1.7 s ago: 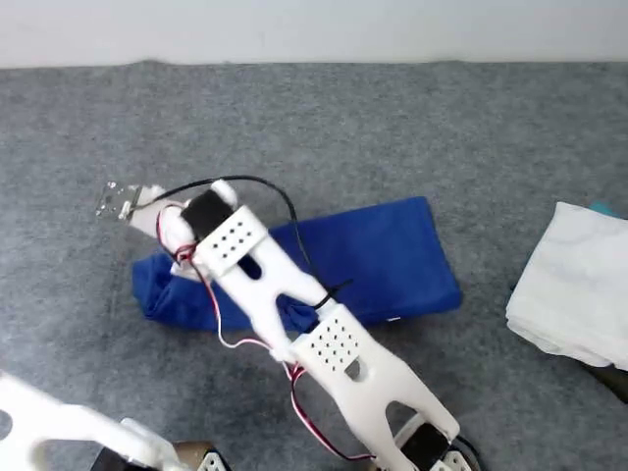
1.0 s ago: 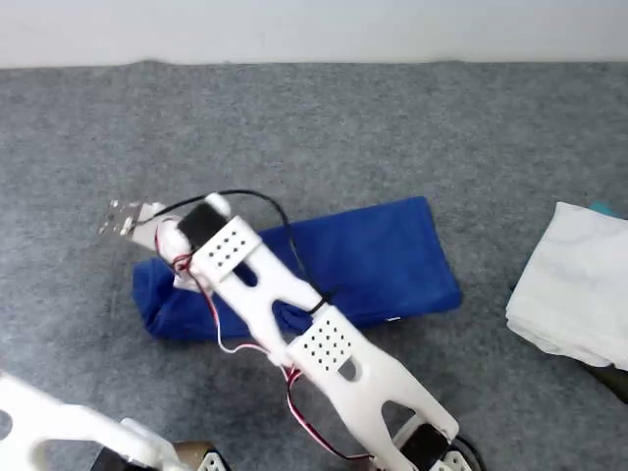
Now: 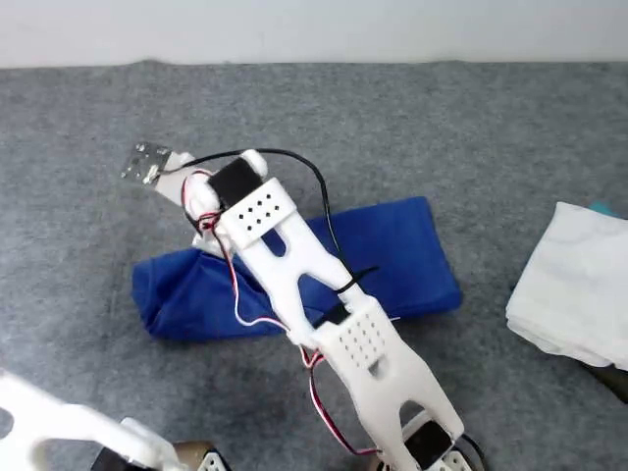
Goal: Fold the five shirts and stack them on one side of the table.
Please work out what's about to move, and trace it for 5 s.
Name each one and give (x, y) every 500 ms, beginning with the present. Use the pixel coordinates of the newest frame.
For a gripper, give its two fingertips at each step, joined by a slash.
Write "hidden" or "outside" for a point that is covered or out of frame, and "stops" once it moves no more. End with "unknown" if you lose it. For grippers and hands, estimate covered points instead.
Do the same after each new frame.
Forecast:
blue shirt: (302, 272) (302, 272) (302, 272) (302, 272) (302, 272) (302, 272) (302, 272) (317, 269) (301, 272) (277, 277) (260, 278)
left gripper: outside outside (6, 357)/(2, 353) (18, 364)/(12, 360) (24, 368)/(16, 363) stops
right gripper: (225, 250)/(235, 237) (246, 267)/(257, 254) (268, 284)/(278, 271) (300, 267)/(311, 256) (347, 256)/(362, 247) (403, 254)/(423, 247) (417, 251)/(426, 248) (438, 249)/(446, 246) (385, 257)/(393, 253) (314, 268)/(320, 263) (261, 270)/(266, 264)

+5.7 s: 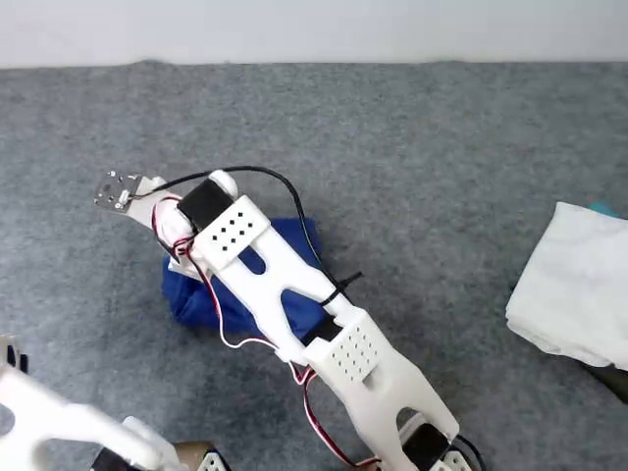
blue shirt: (245, 278) (245, 279) (245, 282) (246, 284) (248, 286) (249, 287) (247, 289) (238, 297) stops
right gripper: (202, 263)/(208, 256) (258, 250)/(267, 242) (248, 285)/(256, 278) (236, 283)/(244, 275) (220, 295)/(228, 285) (199, 336)/(206, 326) (206, 311)/(213, 303) (207, 340)/(214, 330) (237, 275)/(249, 263) (262, 279)/(279, 268) (281, 287)/(302, 276)

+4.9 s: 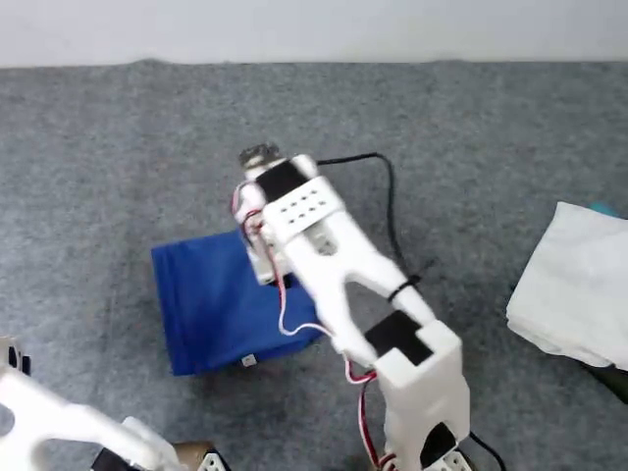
blue shirt: (237, 297) (239, 300) (246, 309) (277, 307) (337, 291) (361, 266) (365, 257) (365, 257) (365, 257) (365, 254) (374, 251)
right gripper: (284, 283)/(305, 272) (266, 314)/(286, 300) (274, 315)/(286, 305) (313, 303)/(320, 296) (390, 278)/(393, 271) (419, 245)/(421, 237) (411, 232)/(424, 219) (393, 232)/(417, 230) (376, 241)/(403, 250) (375, 253)/(395, 262) (388, 243)/(397, 246)

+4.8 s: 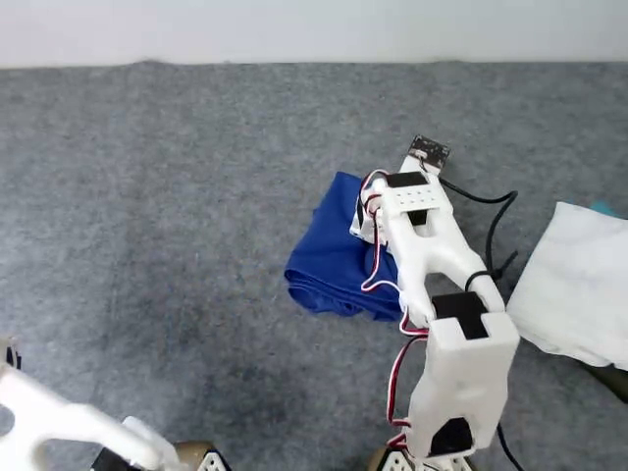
blue shirt: (365, 250) (385, 251) (502, 237) (563, 247) (581, 266) (592, 277) stops
left gripper: (19, 367)/(12, 364) (19, 367)/(12, 364) (19, 367)/(12, 364) (19, 367)/(12, 364) (19, 367)/(12, 364) (19, 367)/(12, 364) (30, 358)/(23, 355) (59, 335)/(50, 333) (119, 298)/(110, 296) (184, 284)/(176, 282) (204, 287)/(196, 286)
right gripper: (381, 248)/(391, 252) (395, 237)/(405, 239) (493, 227)/(502, 230) (562, 237)/(571, 242) outside outside outside (516, 294)/(528, 298) (481, 314)/(491, 318) (436, 325)/(445, 327) (422, 327)/(431, 328)

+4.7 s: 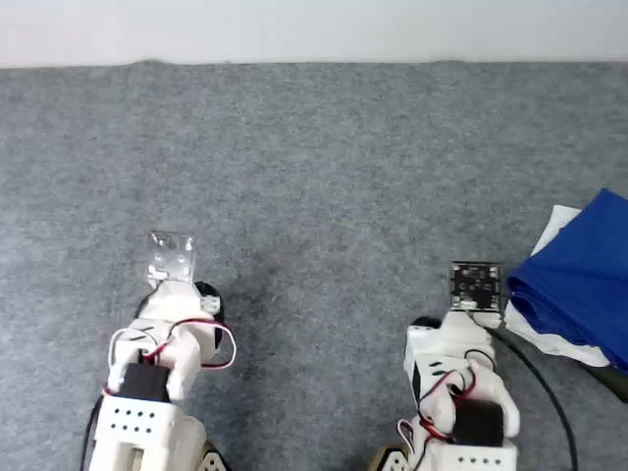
right gripper: (422, 323)/(431, 324) (423, 330)/(431, 331) (423, 337)/(432, 338) (424, 343)/(433, 344) stops

